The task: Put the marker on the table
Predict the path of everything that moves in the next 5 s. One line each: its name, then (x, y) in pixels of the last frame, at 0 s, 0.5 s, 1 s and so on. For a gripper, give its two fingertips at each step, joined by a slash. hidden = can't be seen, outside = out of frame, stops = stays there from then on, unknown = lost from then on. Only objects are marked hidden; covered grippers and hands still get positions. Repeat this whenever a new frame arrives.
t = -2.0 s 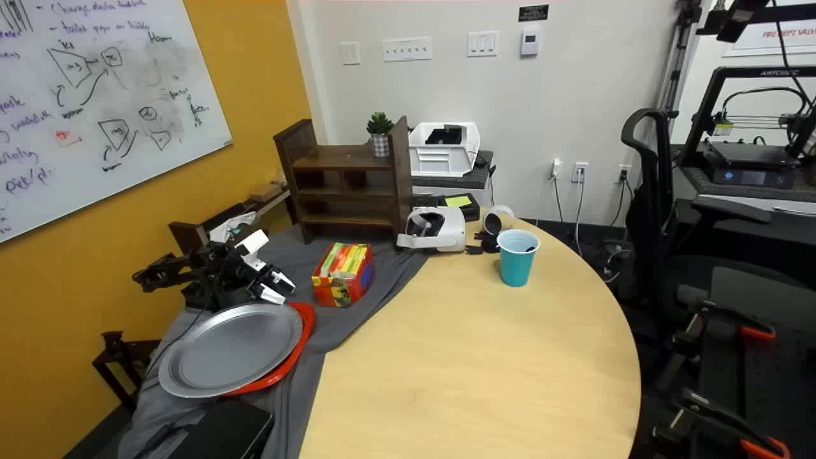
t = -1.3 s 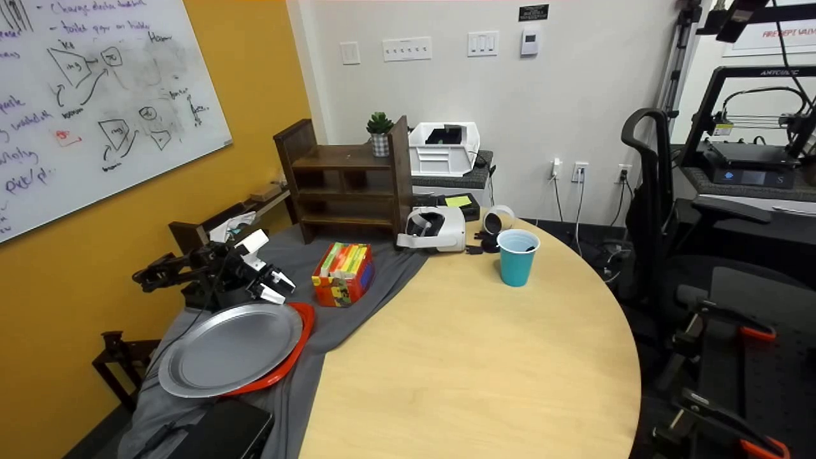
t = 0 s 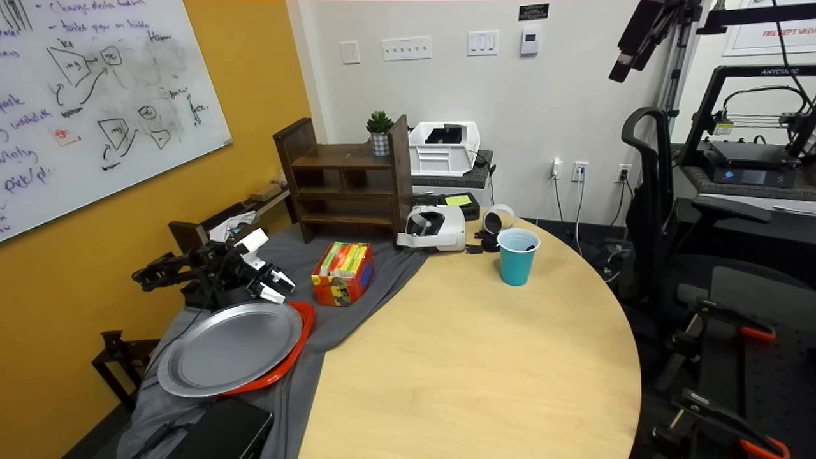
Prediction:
gripper: (634, 70)/(617, 81) (607, 95)/(588, 106) (590, 118)/(570, 131) (583, 143)/(564, 157) (583, 144)/(564, 159) (582, 152)/(562, 166) (575, 168)/(555, 182) (556, 185)/(536, 200) (542, 196)/(522, 212) (539, 209)/(517, 223) (536, 212)/(513, 224)

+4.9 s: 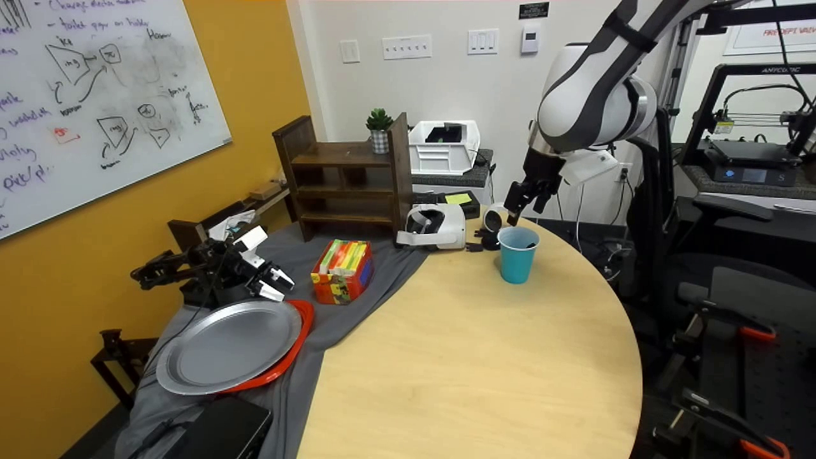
gripper: (537, 211)/(514, 224) (528, 215)/(508, 225) (523, 222)/(506, 230) (526, 226)/(512, 233) (531, 231)/(518, 237) (531, 232)/(519, 238) (530, 236)/(518, 241) (528, 239)/(517, 244) stops

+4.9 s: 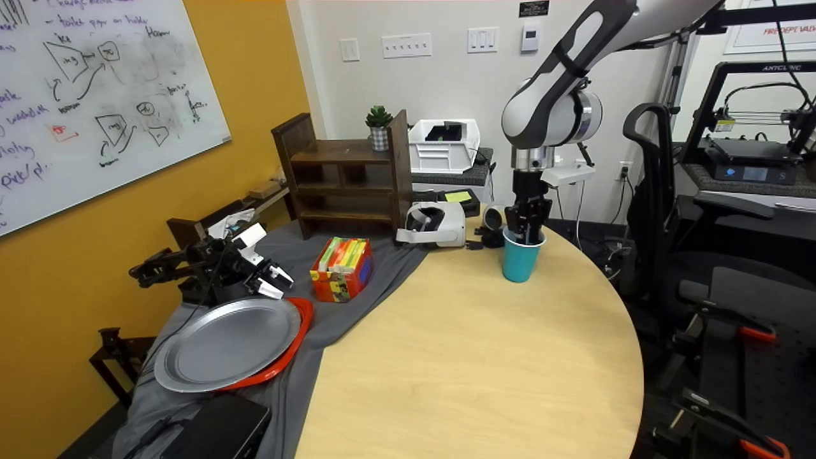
white marker with black cap: (524, 259) (520, 259) (520, 259) (520, 259) (521, 258) (523, 256) (525, 253) (528, 248) (531, 243) (539, 232) (548, 218)
gripper: (534, 242)/(522, 247) (525, 245)/(524, 245) (524, 243)/(520, 245) (527, 242)/(517, 246) (524, 246)/(515, 250) (529, 248)/(520, 252) (530, 248)/(528, 250) (530, 246)/(528, 248) (534, 237)/(531, 239) (546, 225)/(543, 227) (553, 213)/(550, 215)

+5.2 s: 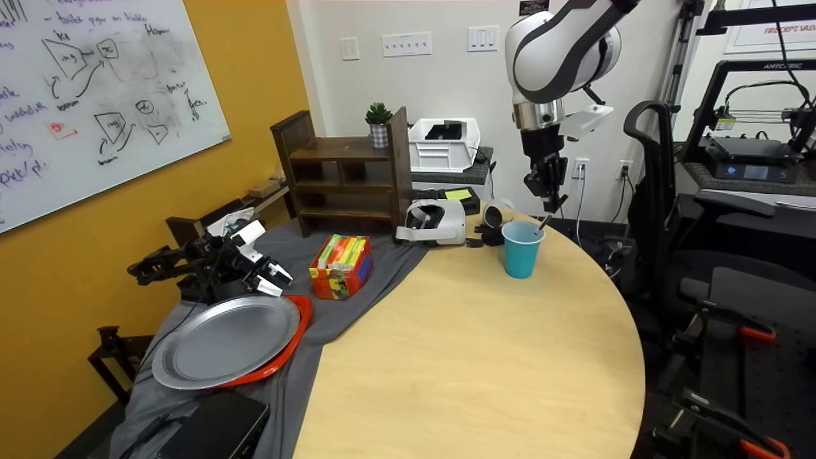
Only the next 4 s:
white marker with black cap: (552, 213) (548, 203) (538, 200) (517, 210) (496, 228) (477, 244) (458, 257) (445, 289) (441, 321)
gripper: (554, 208)/(552, 210) (554, 196)/(552, 199) (539, 194)/(537, 197) (519, 204)/(517, 207) (500, 222)/(499, 226) (480, 235)/(479, 239) (460, 250)/(460, 254) (449, 256)/(448, 267) (449, 239)/(447, 269)

